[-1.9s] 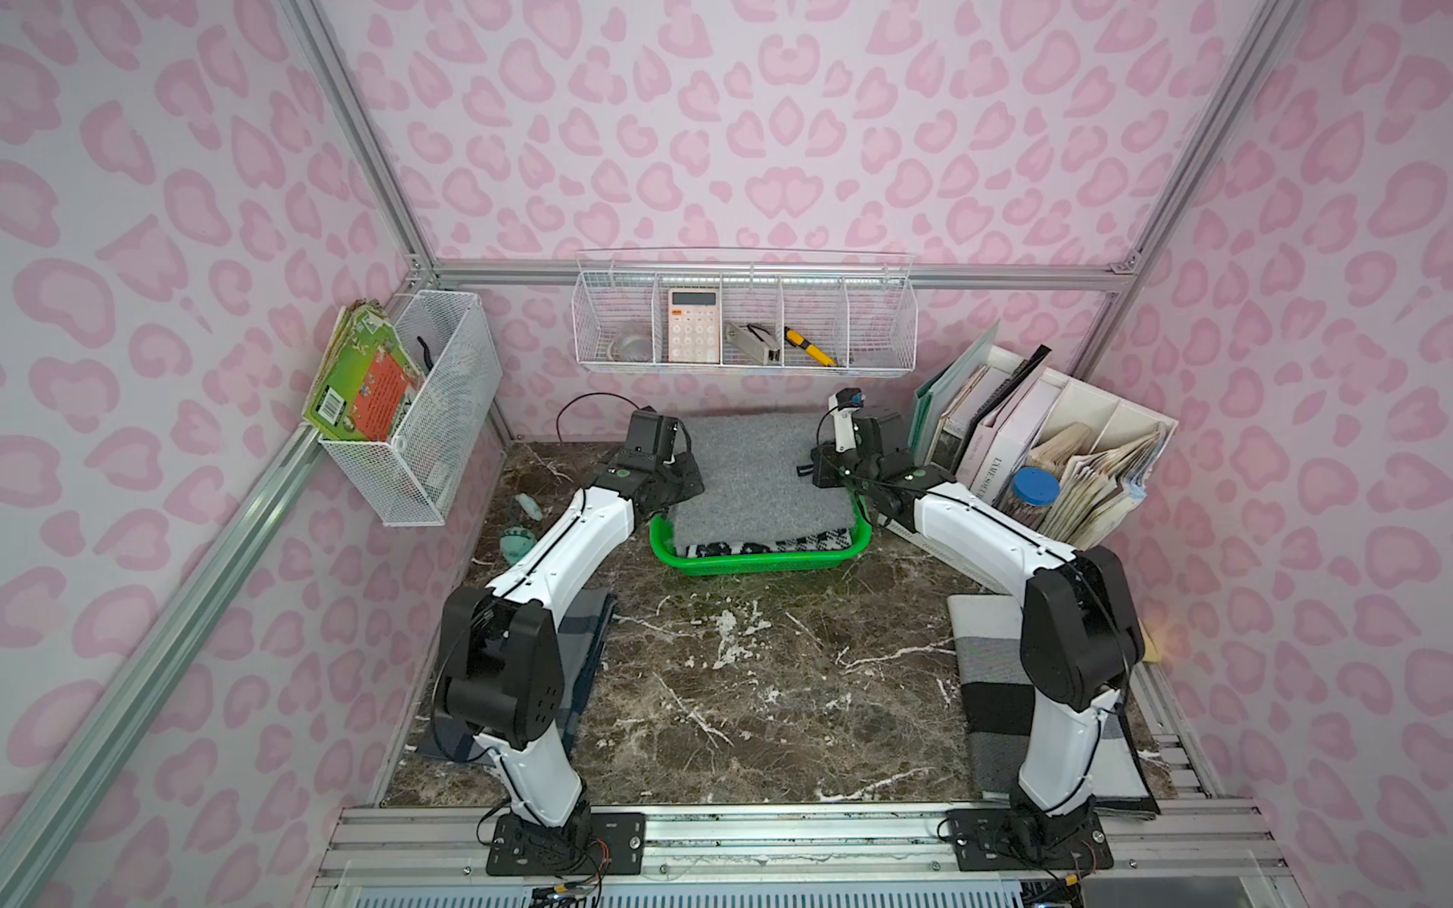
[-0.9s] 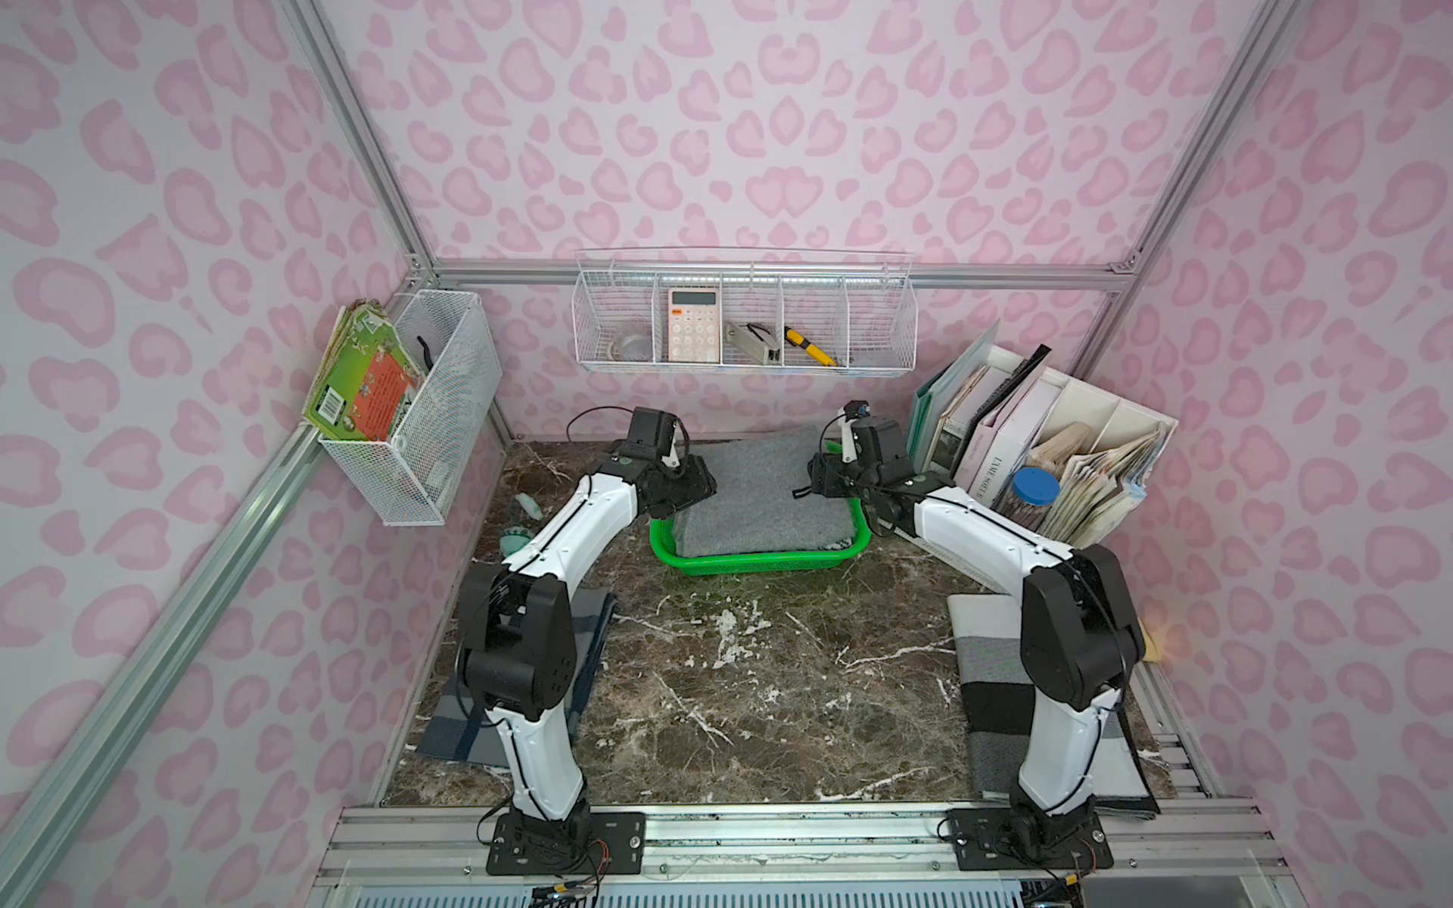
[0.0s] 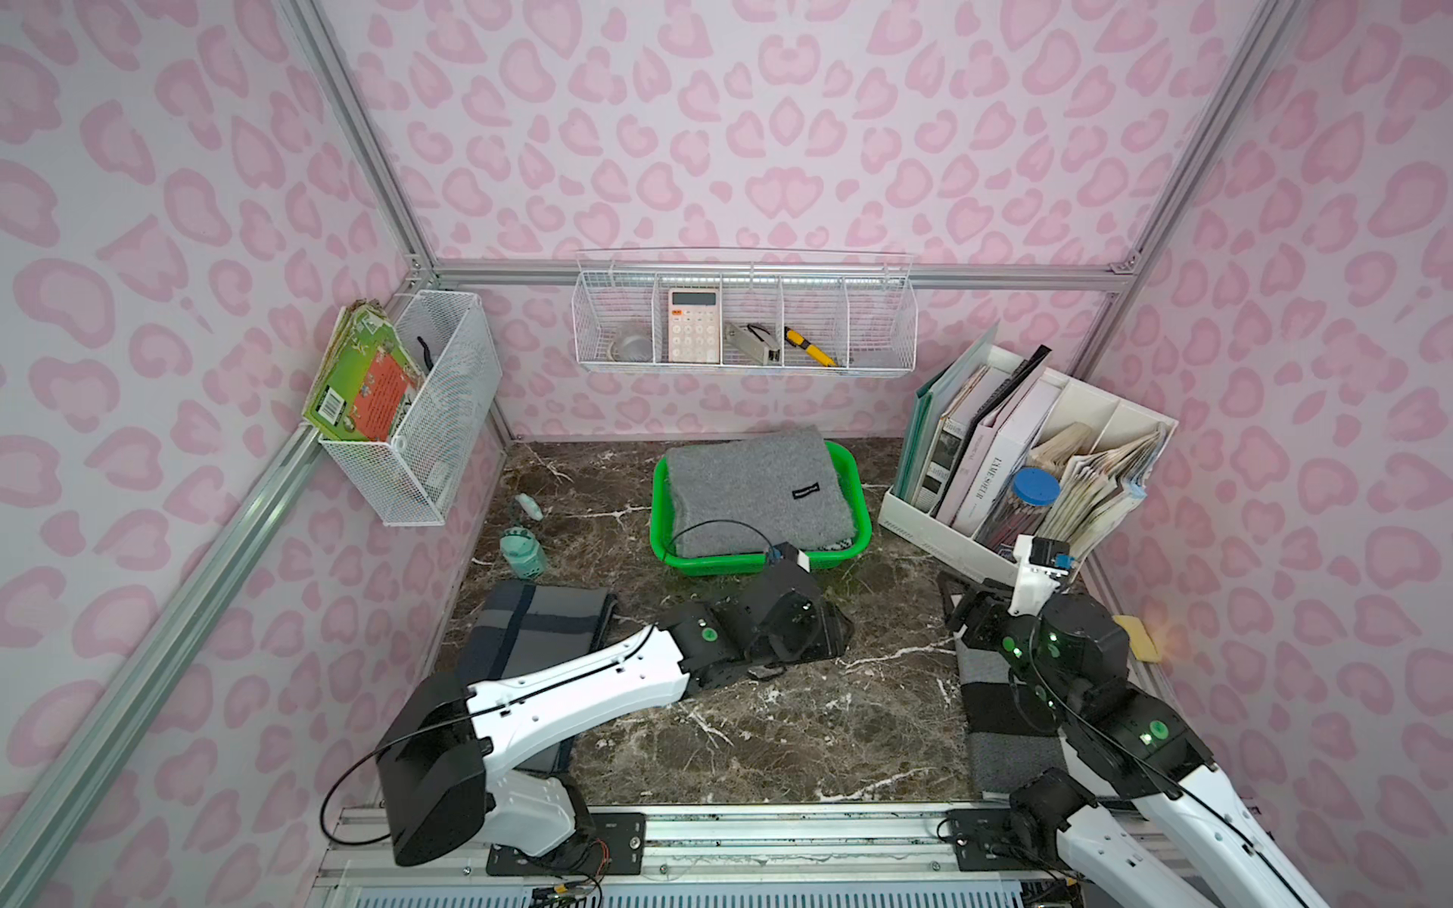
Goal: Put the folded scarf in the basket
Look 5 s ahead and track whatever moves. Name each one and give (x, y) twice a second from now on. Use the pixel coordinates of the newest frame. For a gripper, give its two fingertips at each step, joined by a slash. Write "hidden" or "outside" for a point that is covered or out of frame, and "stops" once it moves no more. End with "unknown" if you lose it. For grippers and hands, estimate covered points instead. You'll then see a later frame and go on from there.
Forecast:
black and white checkered scarf: (1042, 701) (1042, 701) (1042, 701) (966, 692) (909, 686) (899, 686) (899, 686) (879, 687) (810, 694) stops
robot's left gripper: (822, 635)/(854, 628) (933, 704)/(964, 699) (970, 744)/(997, 738) (920, 717)/(923, 716) (707, 704)/(758, 685) (766, 731)/(809, 718) (807, 748)/(827, 740) (755, 693)/(759, 691) (633, 706)/(674, 673) (668, 735)/(704, 710) (706, 731)/(734, 711)
robot's right gripper: (940, 574)/(981, 581) (975, 600)/(1014, 611) (979, 609)/(1016, 621) (963, 614)/(1001, 626) (906, 624)/(942, 633) (885, 636)/(917, 642) (881, 646)/(910, 651) (867, 657)/(898, 659) (823, 658)/(856, 655) (836, 641)/(867, 640) (849, 651)/(878, 650)

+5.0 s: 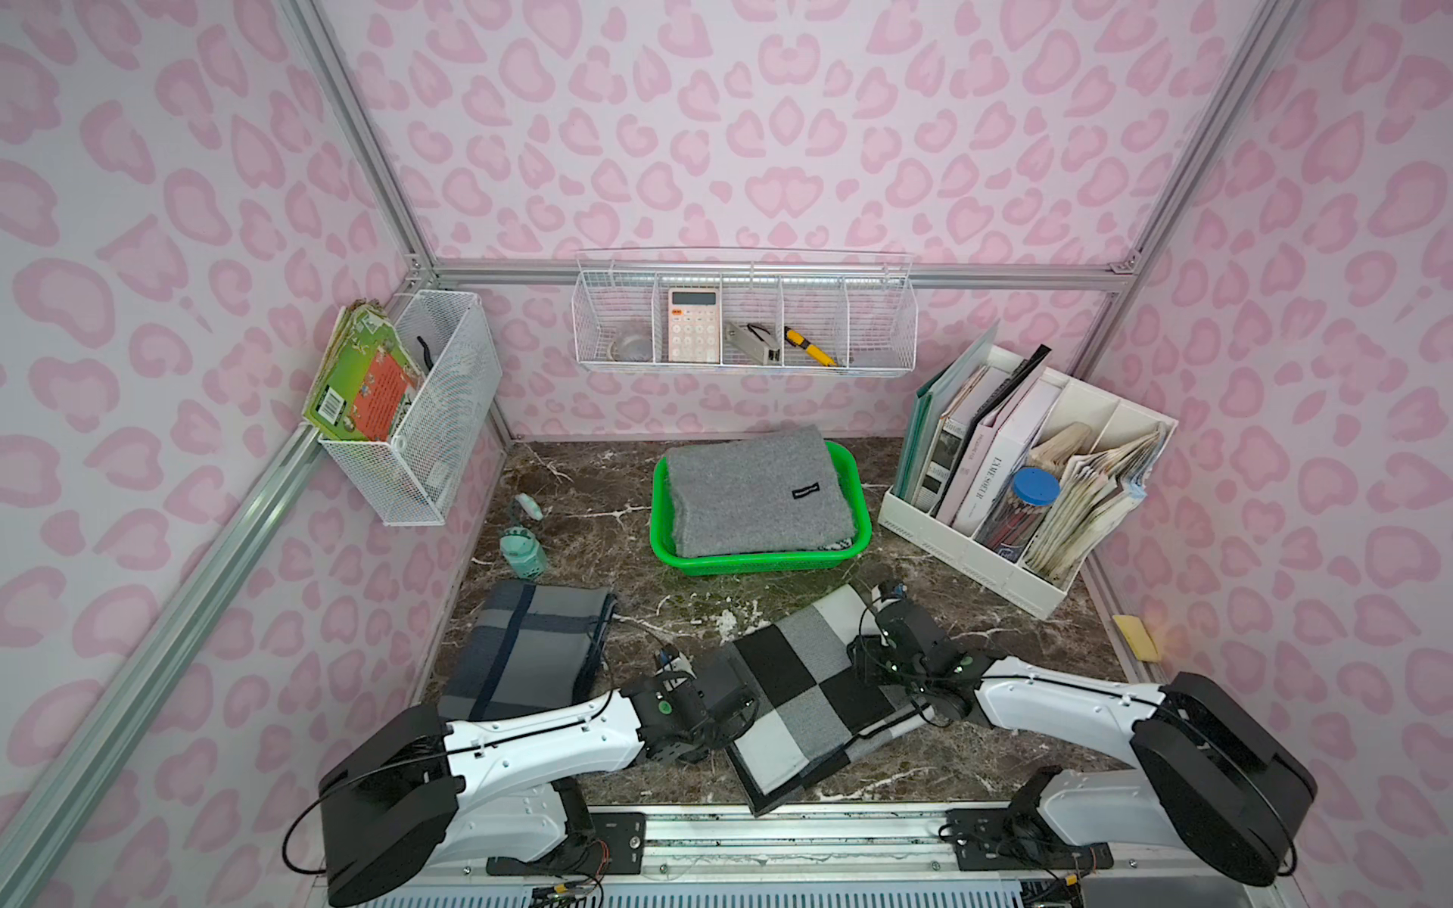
black and white checkered scarf: (801, 695) (783, 712) (776, 717) (776, 717) (776, 717) (776, 717) (776, 717) (776, 717) (770, 720) (754, 727) (752, 728)
robot's left gripper: (706, 731)/(734, 711) (689, 686)/(718, 662) (662, 690)/(698, 663) (657, 721)/(696, 696) (668, 722)/(693, 706) (670, 736)/(692, 724) (676, 734)/(688, 727) (683, 724)/(685, 722) (672, 715)/(674, 713) (649, 727)/(652, 725) (631, 715)/(666, 696)
robot's right gripper: (849, 651)/(878, 650) (827, 712)/(857, 707) (850, 673)/(889, 674) (870, 676)/(901, 681) (869, 706)/(894, 709) (863, 711)/(885, 713) (863, 711)/(881, 713) (870, 712)/(870, 712) (859, 707)/(860, 707) (856, 729)/(857, 729) (852, 705)/(877, 706)

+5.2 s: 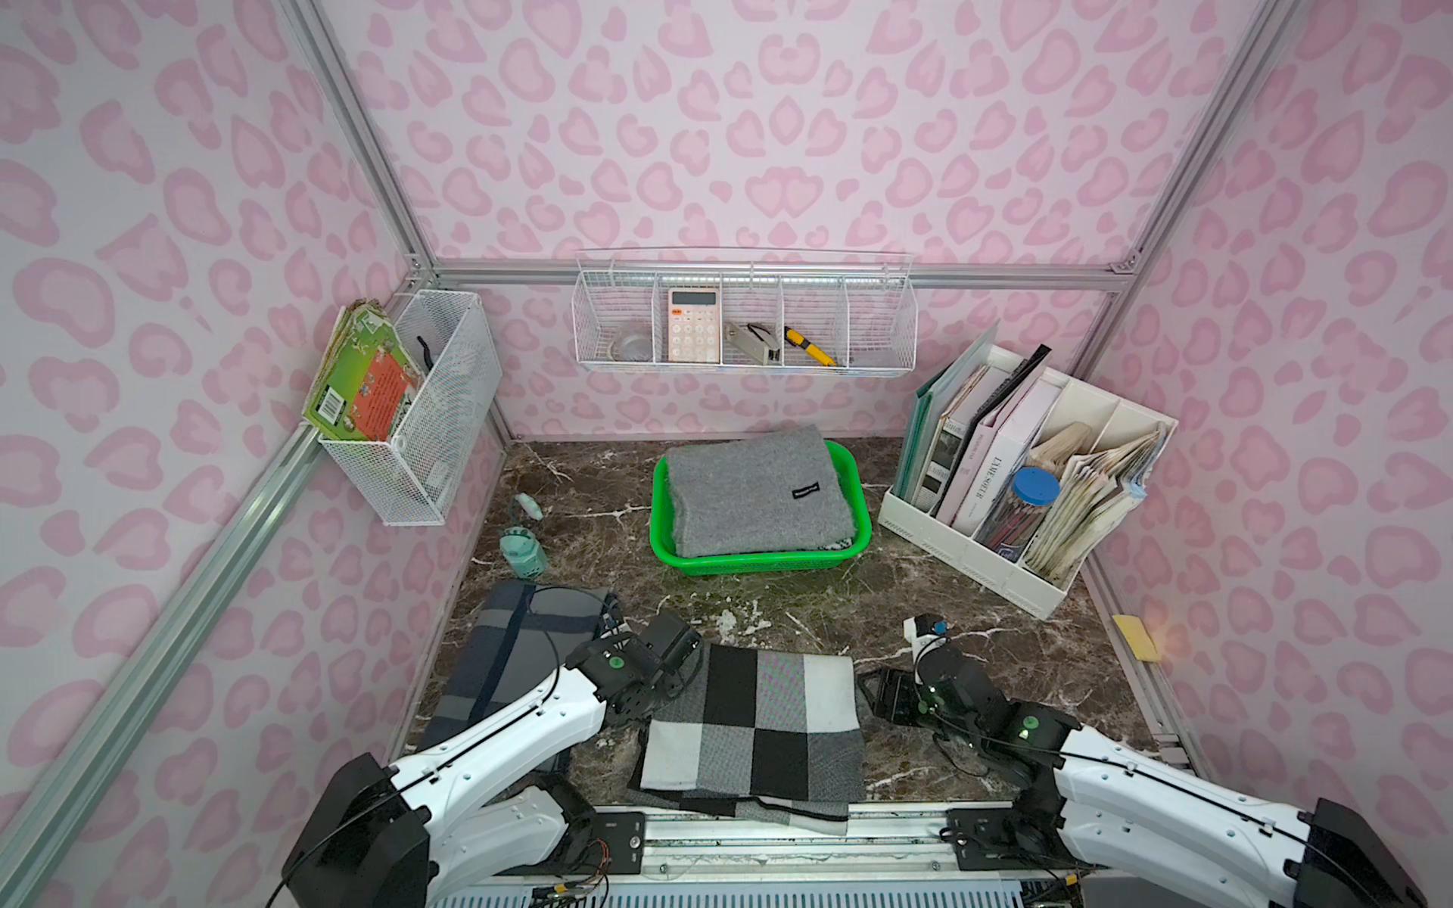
black and white checkered scarf: (751, 729) (751, 729) (753, 726) (760, 707) (767, 616) (765, 528) (760, 493) stops
robot's left gripper: (632, 702)/(671, 680) (646, 686)/(682, 666) (655, 684)/(680, 670) (674, 663)/(678, 660) (673, 604)/(677, 602) (667, 500)/(672, 498) (669, 450)/(673, 448) (668, 443)/(675, 441) (680, 456)/(715, 444) (652, 584)/(693, 572) (576, 657)/(624, 632)
robot's right gripper: (857, 680)/(889, 685) (840, 675)/(872, 677) (824, 676)/(845, 677) (833, 643)/(835, 643) (842, 562)/(844, 562) (844, 474)/(847, 474) (832, 429)/(834, 429) (823, 422)/(831, 422) (832, 442)/(864, 442) (886, 573)/(920, 571) (897, 606)/(931, 604)

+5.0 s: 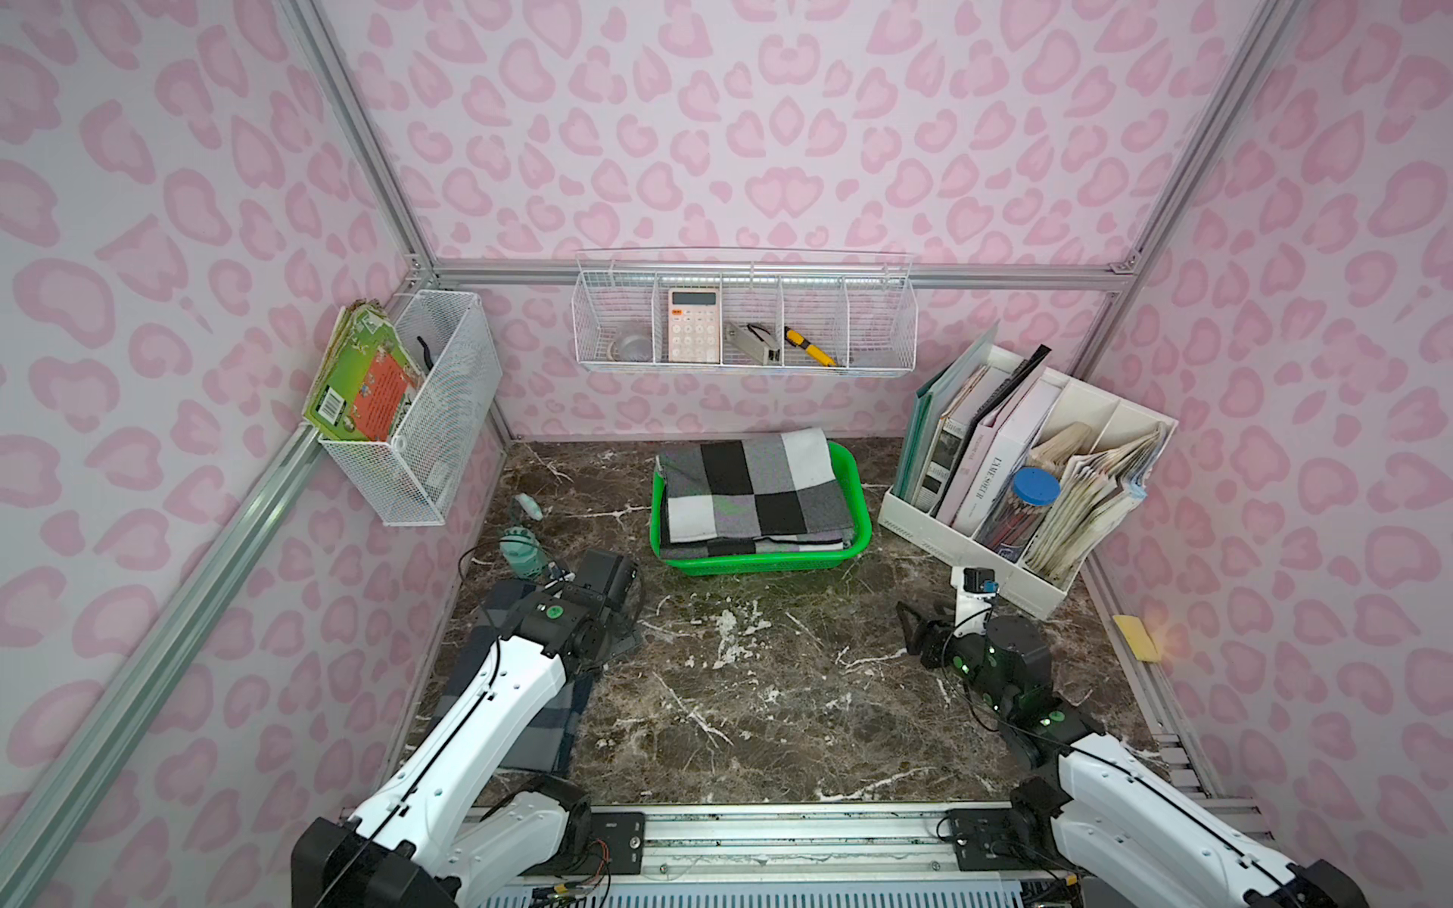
navy and grey plaid scarf: (520, 674) (520, 674) (520, 674) (520, 674) (535, 677) (613, 690) (618, 692) (618, 692) (639, 696) (733, 703) (747, 704)
robot's left gripper: (574, 658)/(621, 633) (570, 652)/(609, 625) (588, 649)/(612, 632) (598, 657)/(605, 652) (616, 662)/(618, 660) (683, 705)/(693, 699) (634, 699)/(671, 674) (620, 700)/(657, 676) (606, 709)/(640, 680) (620, 694)/(651, 663) (638, 685)/(676, 657)
robot's right gripper: (898, 605)/(932, 602) (900, 603)/(933, 600) (905, 603)/(940, 601) (906, 602)/(941, 601) (906, 602)/(942, 601) (903, 604)/(941, 606) (856, 610)/(889, 610) (719, 659)/(747, 654) (728, 668)/(731, 668) (835, 703)/(859, 700) (846, 670)/(880, 661)

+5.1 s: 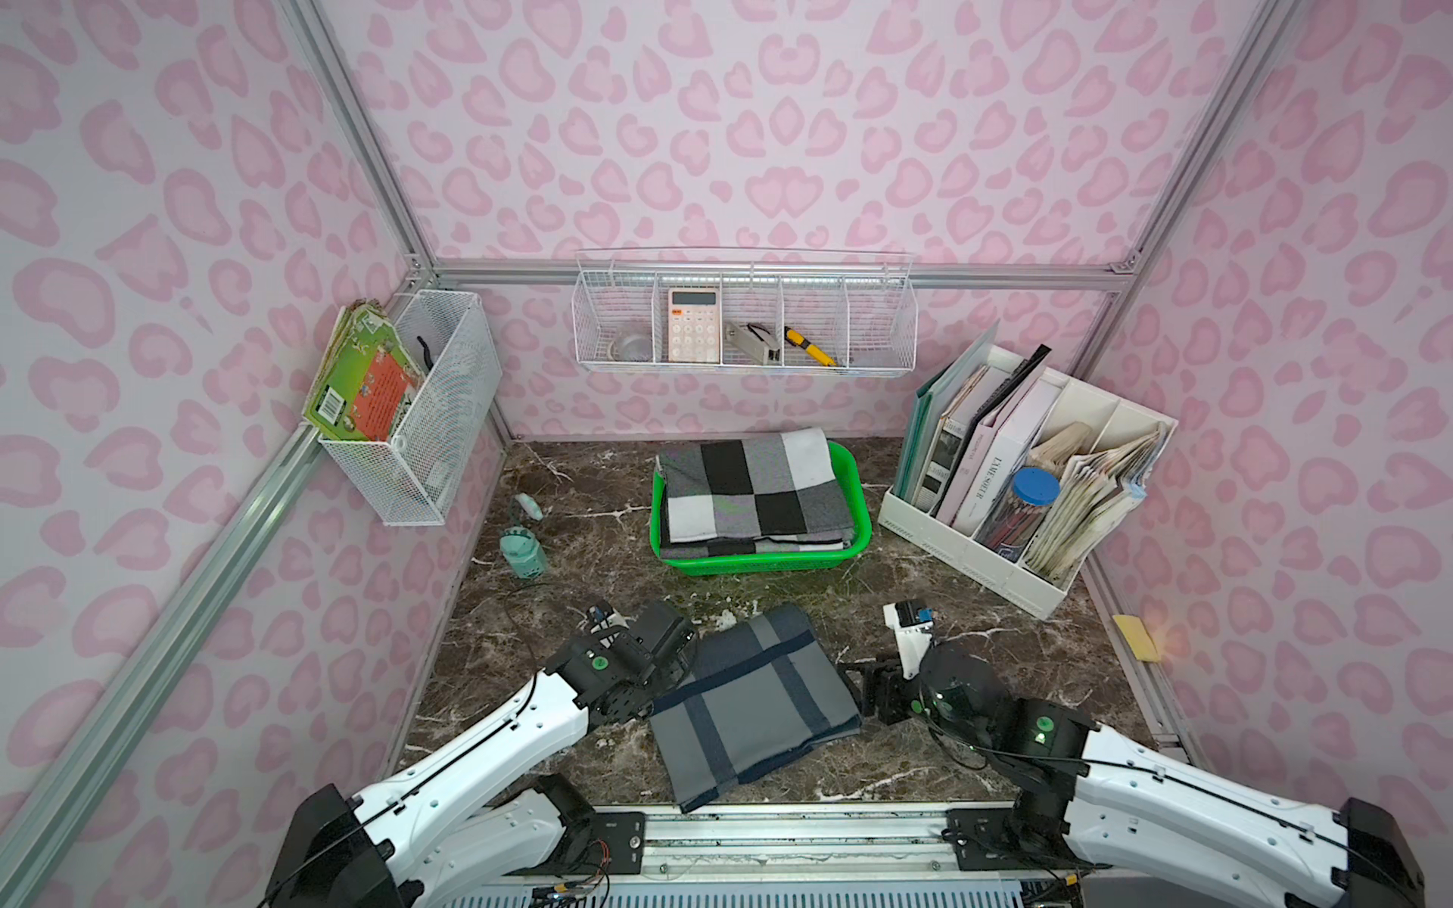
navy and grey plaid scarf: (747, 704) (763, 699) (779, 695) (796, 690) (797, 690) (797, 690) (796, 666) (786, 587) (758, 509) (749, 488) (746, 490)
robot's left gripper: (635, 690)/(674, 662) (624, 713)/(662, 683) (617, 723)/(655, 693) (650, 708)/(687, 682) (684, 688)/(718, 669) (701, 686)/(722, 674) (725, 654)/(729, 652) (698, 581)/(702, 580) (666, 481)/(670, 480) (637, 465)/(680, 441) (671, 492)/(716, 471)
robot's right gripper: (839, 667)/(875, 658) (804, 638)/(836, 632) (796, 639)/(802, 638) (855, 648)/(876, 651) (854, 656)/(884, 661) (846, 661)/(872, 664) (852, 650)/(854, 649) (862, 563)/(865, 563) (829, 472)/(832, 472) (807, 447)/(840, 448) (858, 479)/(896, 479)

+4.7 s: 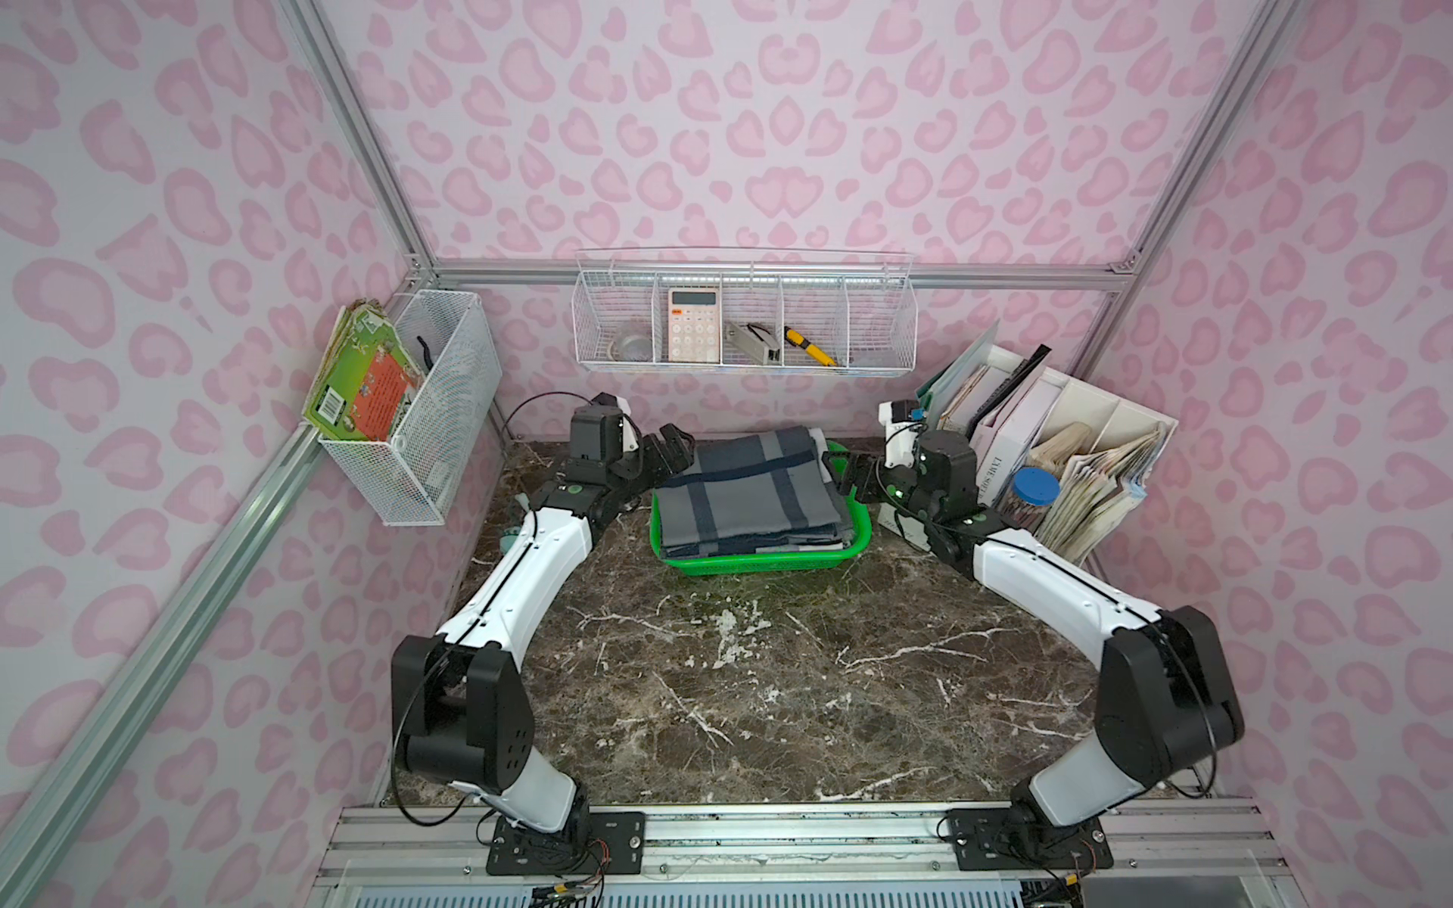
robot's left gripper: (653, 466)/(696, 440) (658, 531)/(706, 511) (603, 568)/(661, 550) (560, 601)/(622, 581) (534, 628)/(595, 604) (521, 629)/(581, 607) (519, 617)/(576, 592) (525, 593)/(581, 569) (540, 575)/(597, 560) stops
robot's right gripper: (824, 455)/(858, 455) (899, 510)/(943, 507) (983, 561)/(1048, 570) (985, 556)/(1050, 570) (990, 558)/(1055, 575) (970, 551)/(1032, 563) stops

